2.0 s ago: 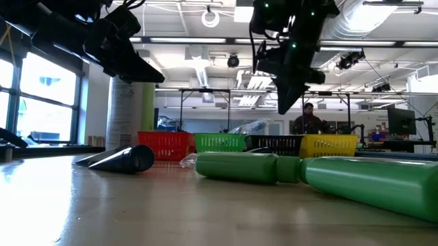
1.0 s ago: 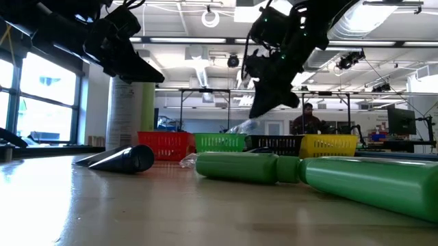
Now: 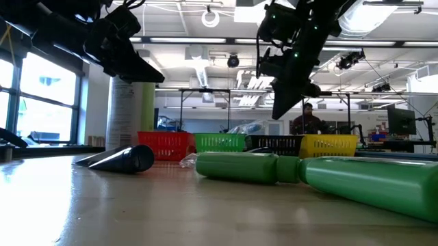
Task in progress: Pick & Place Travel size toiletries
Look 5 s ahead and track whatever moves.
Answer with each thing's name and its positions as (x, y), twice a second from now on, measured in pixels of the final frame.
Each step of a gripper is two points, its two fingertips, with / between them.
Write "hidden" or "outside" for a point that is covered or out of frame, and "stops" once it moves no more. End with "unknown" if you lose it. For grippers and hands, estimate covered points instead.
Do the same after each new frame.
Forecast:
plastic-wrapped light blue toothbrush: (242, 131) (240, 130) (238, 129) (233, 129) (235, 132) stops
robot's right gripper: (275, 118)/(275, 118) (271, 130)/(271, 130) (263, 134)/(263, 134) (232, 107)/(232, 107) (224, 86)/(224, 86) (246, 60)/(246, 60) (278, 42)/(278, 42) (285, 31)/(285, 31) (276, 19)/(276, 19) outside (258, 22)/(258, 22)

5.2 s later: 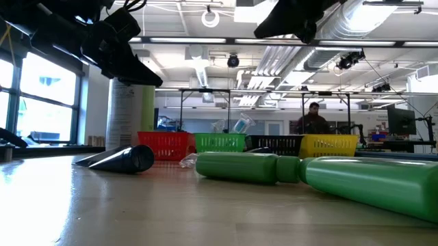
robot's right gripper: (256, 36)/(256, 36) (258, 64)/(258, 65) (265, 63)/(265, 63) (292, 93)/(292, 93) (293, 105)/(293, 105) (299, 116)/(299, 116) (295, 148)/(295, 148) (295, 156)/(295, 156) (292, 155)/(298, 156) (283, 163)/(290, 163) (270, 163)/(277, 163)

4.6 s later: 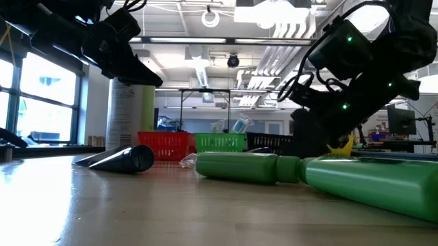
dark toothbrush: hidden hidden hidden hidden hidden hidden (260, 82) (264, 95) (268, 110) hidden hidden
robot's right gripper: (278, 164)/(286, 163) (271, 165)/(278, 164) (272, 166)/(279, 165) (275, 166)/(276, 166) (278, 157)/(279, 157) (278, 117)/(279, 118) (277, 85)/(279, 86) (276, 99)/(277, 100) (283, 117)/(285, 118) (281, 118)/(287, 120) (283, 118)/(289, 120)

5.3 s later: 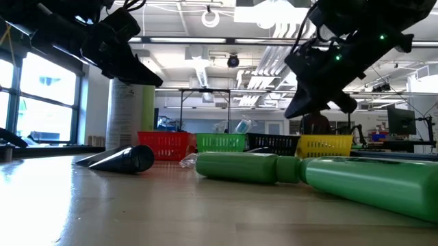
robot's right gripper: (286, 117)/(287, 117) (326, 143)/(326, 143) (337, 142)/(337, 142) (338, 141)/(339, 141) (318, 139)/(318, 139) (293, 149)/(293, 149) (290, 141)/(290, 141) (291, 138)/(291, 138) (289, 140)/(290, 140) (305, 113)/(305, 113) (308, 137)/(308, 137)

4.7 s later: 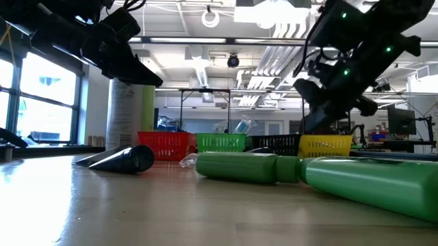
robot's right gripper: (307, 129)/(307, 129) (308, 137)/(308, 137) (304, 134)/(304, 134) (302, 120)/(302, 120) (302, 116)/(302, 116) (301, 115)/(301, 115) (296, 111)/(296, 111) (284, 82)/(284, 82) (267, 42)/(267, 42) (267, 23)/(267, 23) (317, 22)/(317, 22)

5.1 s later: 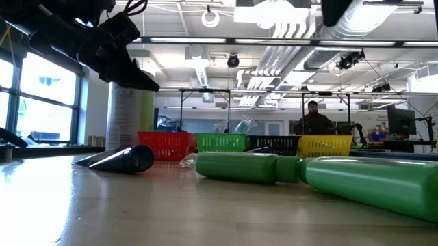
green bottle: (378, 185) (378, 185) (378, 185) (378, 185) (378, 185) (378, 185) (378, 185) (378, 183) (378, 172) (367, 137) (348, 87)
robot's left gripper: (158, 88)/(156, 87) (158, 88)/(156, 87) (155, 93)/(153, 92) (154, 94)/(152, 93) (152, 97)/(150, 96) stops
robot's right gripper: (333, 29)/(333, 29) (326, 41)/(326, 41) (319, 50)/(340, 62) (308, 68)/(346, 83) (305, 111)/(345, 121) (316, 163)/(355, 163) (323, 197)/(363, 194) (339, 198)/(364, 195) (352, 196)/(372, 193) (351, 172)/(370, 173) (330, 89)/(347, 100)

